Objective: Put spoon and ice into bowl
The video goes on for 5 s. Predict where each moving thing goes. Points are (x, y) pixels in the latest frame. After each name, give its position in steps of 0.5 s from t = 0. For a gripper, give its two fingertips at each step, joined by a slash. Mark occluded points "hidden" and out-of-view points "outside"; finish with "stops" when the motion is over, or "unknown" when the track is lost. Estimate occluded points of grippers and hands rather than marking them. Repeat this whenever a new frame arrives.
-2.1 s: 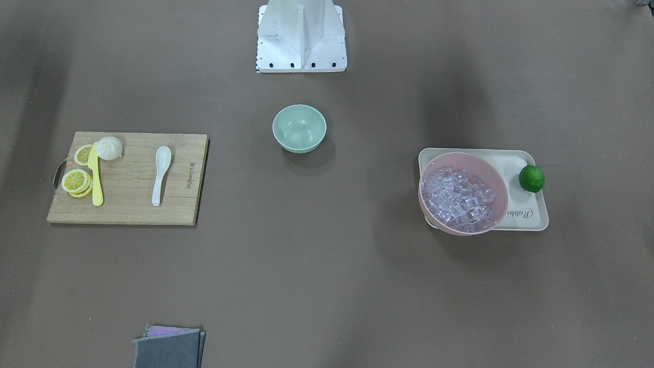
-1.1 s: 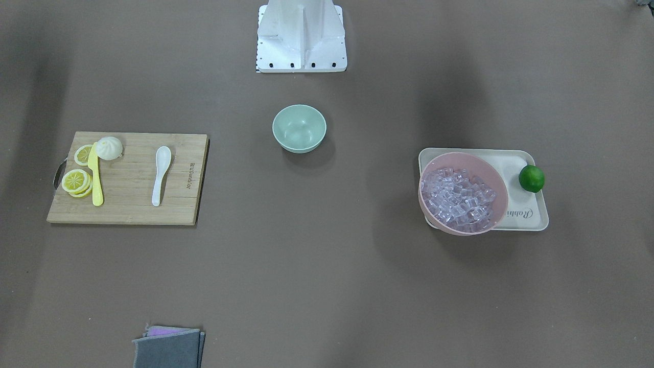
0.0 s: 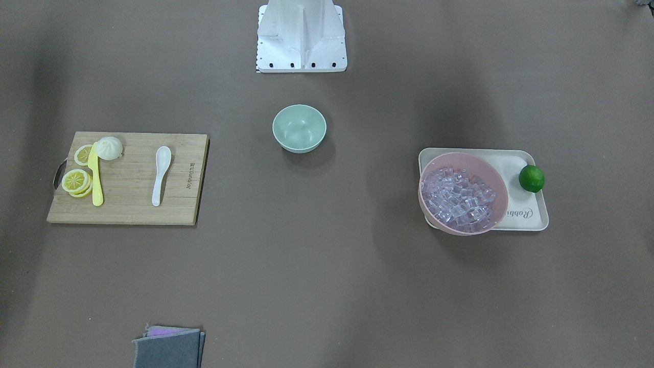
clear ice cube: (447, 187) (447, 187) (447, 187) (447, 187) (447, 187) (447, 187) (447, 187) (447, 187) (436, 182) (424, 175) (387, 158)
robot's left gripper: outside outside/(623, 138) (576, 165)/(537, 149) (516, 180)/(478, 167) (488, 190)/(451, 179) (477, 193)/(446, 184) (471, 192)/(442, 184) (464, 191)/(439, 184) (454, 189)/(443, 186) (442, 181)/(431, 177) (378, 170)/(368, 166)
robot's right gripper: outside outside (51, 121)/(3, 132) (114, 137)/(68, 143) (135, 140)/(90, 145) (136, 140)/(92, 146) stops

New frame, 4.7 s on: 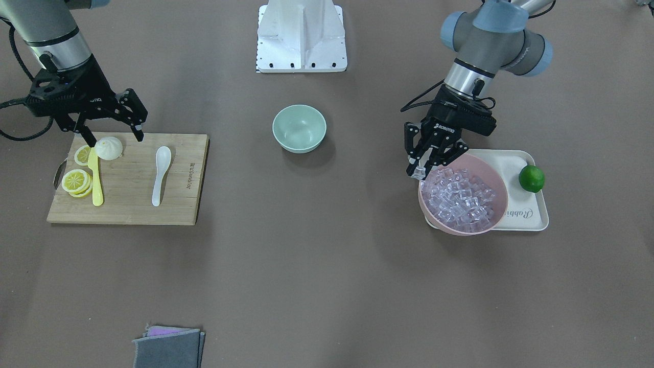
clear ice cube: (419, 173) (364, 146) (309, 120) (306, 127) (304, 134) (302, 140) stops
robot's left gripper: (421, 178)/(410, 175) (348, 154)/(339, 150) (309, 125)/(300, 120) (313, 127)/(289, 115) (316, 122)/(287, 105) (357, 135)/(324, 122) (462, 150)/(423, 144) (620, 161)/(573, 155) outside outside outside
robot's right gripper: (140, 140)/(96, 145) (141, 139)/(97, 145) (143, 140)/(99, 145) (143, 139)/(99, 145) (145, 139)/(101, 145) (148, 142)/(105, 146) (148, 149)/(104, 152) (150, 157)/(108, 159) (160, 170)/(121, 171) (170, 182)/(138, 182) (168, 184)/(148, 183)

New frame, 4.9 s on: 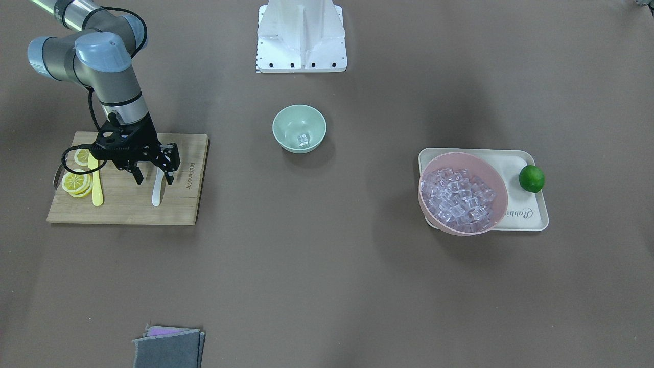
white ceramic spoon: (161, 174) (171, 172) (181, 171) (196, 166) (249, 137) (271, 131) (282, 134) (288, 136) stops
robot's right gripper: (170, 183)/(144, 182) (166, 184)/(153, 183) (170, 182)/(163, 181) (202, 168)/(196, 167) (259, 138)/(253, 136) (282, 131)/(277, 129) (293, 133)/(269, 125) (276, 146)/(239, 136) (227, 153)/(183, 144) (128, 165)/(74, 167) (7, 154)/outside

